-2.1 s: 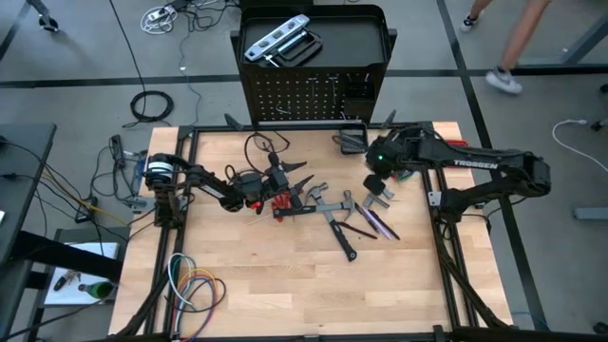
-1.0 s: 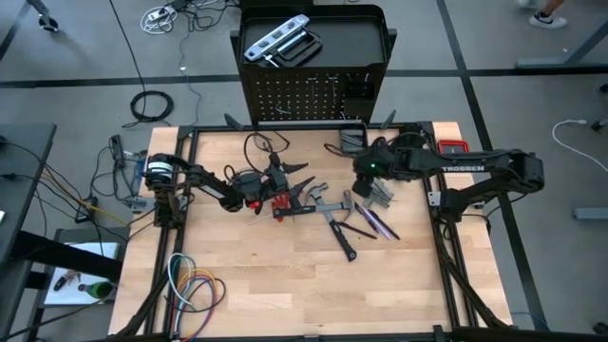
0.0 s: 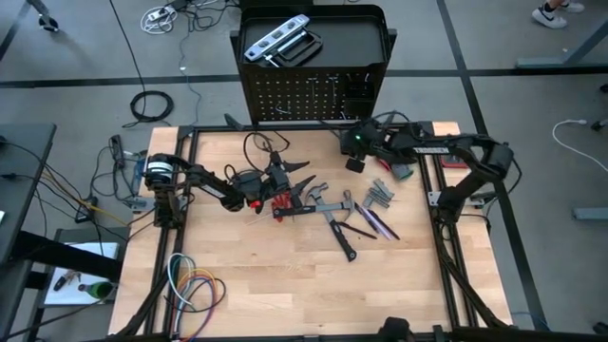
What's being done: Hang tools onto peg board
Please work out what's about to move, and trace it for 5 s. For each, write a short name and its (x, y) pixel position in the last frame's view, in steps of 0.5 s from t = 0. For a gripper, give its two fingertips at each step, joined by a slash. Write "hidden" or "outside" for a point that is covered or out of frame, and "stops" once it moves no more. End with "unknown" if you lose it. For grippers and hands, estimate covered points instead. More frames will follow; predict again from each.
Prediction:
robot's right gripper: (350, 147)/(353, 138) (347, 147)/(352, 134) (353, 134)/(354, 132) (354, 133)/(355, 131) (355, 147)/(356, 144) (373, 187)/(376, 183) (361, 176)/(368, 166) (362, 154)/(366, 143) stops

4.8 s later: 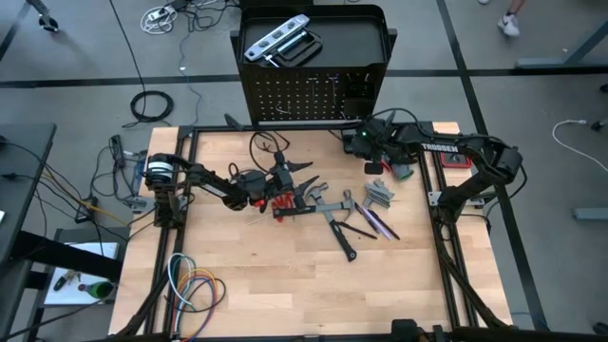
robot's right gripper: (366, 152)/(366, 143) (364, 151)/(365, 143) (363, 149)/(364, 141) (363, 150)/(364, 142) (362, 150)/(363, 143) (363, 145)/(364, 144) (375, 150)/(376, 148) (382, 192)/(383, 189) (385, 193)/(389, 182) (355, 160)/(358, 149) (355, 146)/(357, 134)

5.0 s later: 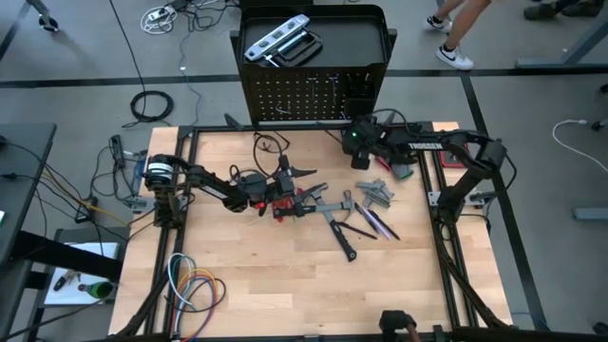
robot's left gripper: (317, 172)/(321, 184) (317, 171)/(321, 184) (317, 171)/(321, 184) (317, 171)/(321, 184) (317, 171)/(321, 184) (317, 172)/(321, 185) (316, 170)/(320, 183) (316, 171)/(320, 183) (315, 168)/(320, 180) (309, 144)/(314, 159) (303, 129)/(309, 143)
robot's right gripper: (355, 146)/(357, 134) (354, 141)/(356, 129) (356, 140)/(358, 131) (353, 147)/(355, 141) (353, 140)/(355, 134) (348, 142)/(351, 136) (365, 185)/(370, 178) (367, 193)/(377, 181) (358, 200)/(366, 189) (346, 200)/(355, 190) (339, 185)/(347, 175)

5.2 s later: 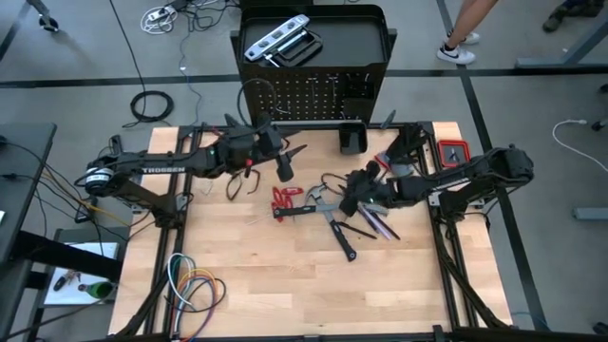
robot's left gripper: (300, 131)/(306, 144) (300, 131)/(305, 140) (304, 145)/(307, 142) (308, 126)/(301, 121) (310, 83)/(311, 86) (265, 26)/(272, 25) (267, 14)/(276, 15) (273, 8)/(283, 16) (277, 8)/(287, 18) outside/(261, 2) outside
robot's right gripper: (340, 185)/(346, 175) (330, 149)/(334, 144) (337, 150)/(337, 152) (344, 149)/(339, 153) (358, 136)/(351, 137) (370, 92)/(364, 90) (379, 67)/(375, 64) (379, 75)/(377, 71) (374, 87)/(377, 84) (370, 91)/(372, 87) (364, 102)/(365, 98)

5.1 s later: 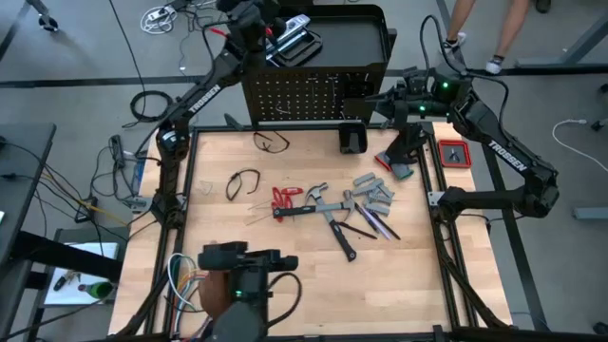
silver spirit level: (278, 37) (293, 39) (295, 40) (295, 40) (295, 40) (295, 40) (294, 38) (292, 34) stops
robot's left gripper: outside outside/(289, 7) outside/(304, 5) (275, 20)/(286, 26) (272, 32)/(283, 41) (265, 5)/(277, 15) (261, 3)/(273, 15) (265, 12)/(277, 22) (270, 13)/(279, 19) (272, 1)/(283, 9) (279, 21)/(292, 35)

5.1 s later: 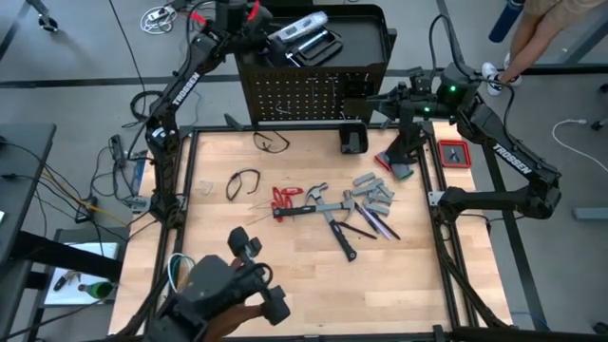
silver spirit level: (292, 31) (294, 31) (295, 27) (276, 3) (308, 85) (311, 128) (309, 158) (299, 169) (293, 167) stops
red T-handle hex key: (283, 202) (283, 202) (283, 202) (283, 202) (283, 202) (283, 202) (284, 204) (287, 210) (291, 215) stops
robot's left gripper: (281, 28)/(293, 42) (281, 39)/(288, 47) (281, 30)/(288, 36) outside/(283, 5) (292, 83)/(292, 91) (300, 130)/(302, 137) (293, 151)/(298, 156) (287, 165)/(293, 173) (293, 159)/(301, 168) (319, 94)/(324, 105) (305, 30)/(315, 38)
robot's right gripper: (366, 102)/(367, 99) (367, 101)/(367, 98) (367, 100)/(367, 97) (367, 97)/(368, 94) (389, 65)/(390, 62) (379, 78)/(380, 76) (372, 97)/(372, 95) (369, 100)/(369, 98) stops

